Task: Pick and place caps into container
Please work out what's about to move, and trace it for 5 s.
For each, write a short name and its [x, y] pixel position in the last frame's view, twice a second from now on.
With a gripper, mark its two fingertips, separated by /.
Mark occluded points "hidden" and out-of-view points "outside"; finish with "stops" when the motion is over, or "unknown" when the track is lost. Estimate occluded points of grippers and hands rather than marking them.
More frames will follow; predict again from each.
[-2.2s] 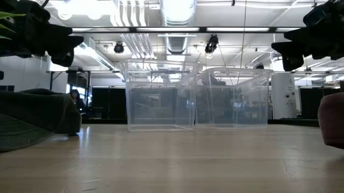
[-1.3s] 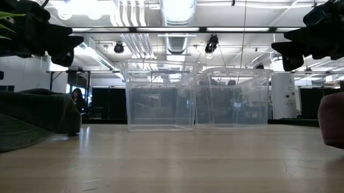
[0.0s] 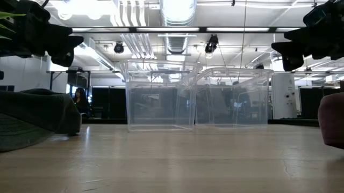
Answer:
maroon cap: [338, 120] [338, 120] [338, 120] [338, 120] [338, 120] [338, 120] [334, 121] [329, 122] [294, 117] [238, 108] [183, 98]
robot's right gripper: [284, 35]/[273, 45] [284, 27]/[273, 41] outside outside/[343, 17] outside outside outside outside outside outside outside

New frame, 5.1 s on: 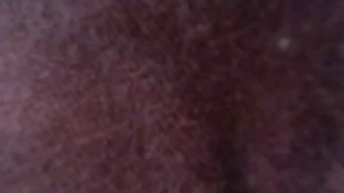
maroon cap: [172, 96] [172, 96] [172, 96] [172, 96] [172, 96] [169, 96] [154, 103] [145, 114] [147, 122] [159, 100] [181, 43]
robot's left gripper: [79, 40]/[69, 34] [79, 40]/[69, 34] [79, 40]/[69, 34] [79, 40]/[69, 34] [76, 18]/[66, 3] [74, 10]/outside [75, 10]/outside [75, 11]/outside [75, 11]/outside [75, 11]/outside [76, 14]/outside
robot's right gripper: outside [261, 21]/[262, 21] [242, 46]/[246, 47] outside outside outside outside [270, 86]/[307, 140] [238, 99]/[246, 112] [234, 23]/[234, 23] outside

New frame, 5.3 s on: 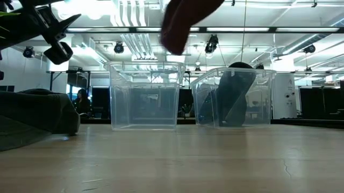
maroon cap: [193, 8] [164, 74] [160, 95] [160, 96] stops
dark green cap: [32, 118] [32, 118] [32, 118] [32, 118] [32, 118] [38, 118] [54, 117] [69, 117] [71, 115] [64, 112] [55, 118]
clear plastic bin: [145, 95] [153, 93] [155, 95] [155, 95] [155, 95] [155, 95] [155, 95] [155, 95] [155, 95] [155, 95] [151, 96]
robot's left gripper: [77, 16]/[68, 1] [78, 13]/outside [82, 24]/[77, 9] [58, 54]/[60, 44] [4, 92]/[6, 88] outside/[2, 81] [89, 115]/[93, 108] [54, 70]/[55, 65] [40, 71]/[29, 60] [51, 122]/[49, 124] [38, 76]/[44, 73]
robot's right gripper: outside [179, 34]/[180, 34] outside outside/[185, 9] [180, 6]/[189, 21] [180, 25]/[193, 44] [181, 24]/[195, 43] [186, 18]/[199, 39] [214, 28]/[223, 50] [217, 41]/[227, 61] [216, 42]/[226, 61]

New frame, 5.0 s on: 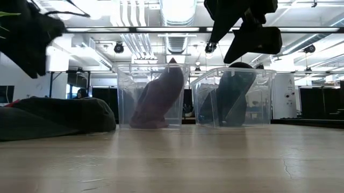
dark green cap: [55, 118] [55, 118] [55, 118] [56, 117] [60, 116] [63, 114] [66, 110] [69, 107] [95, 74] [126, 33] [154, 2]
clear plastic bin: [151, 96] [151, 96] [151, 96] [151, 96] [151, 96] [151, 96] [151, 96] [151, 96] [154, 97] [157, 97] [160, 98]
robot's left gripper: [38, 76]/[44, 73] outside outside outside outside [3, 97]/outside [32, 89]/[29, 98] [44, 89]/[42, 97] [54, 66]/[54, 67] outside outside
robot's right gripper: [216, 42]/[226, 61] [213, 46]/[224, 63] [210, 50]/[221, 66] [211, 49]/[222, 66] [211, 49]/[222, 66] [214, 50]/[227, 67] [224, 57]/[236, 72] [229, 59]/[241, 74] [230, 60]/[241, 74] [204, 14]/[212, 31] outside

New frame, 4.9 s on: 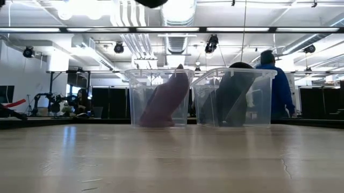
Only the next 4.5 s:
dark green cap: [151, 1] [165, 5] [179, 6] [190, 2] [207, 14] [225, 30] [221, 46] [222, 61] [225, 73] [227, 75]
black cap: [229, 98] [229, 98] [229, 98] [229, 98] [229, 98] [229, 98] [232, 101] [233, 102] [236, 103] [238, 103]
robot's right gripper: outside outside outside outside outside [241, 29]/[241, 30] [233, 57]/[233, 57] [236, 56]/[236, 56] [240, 81]/[240, 81] [242, 62]/[248, 62]

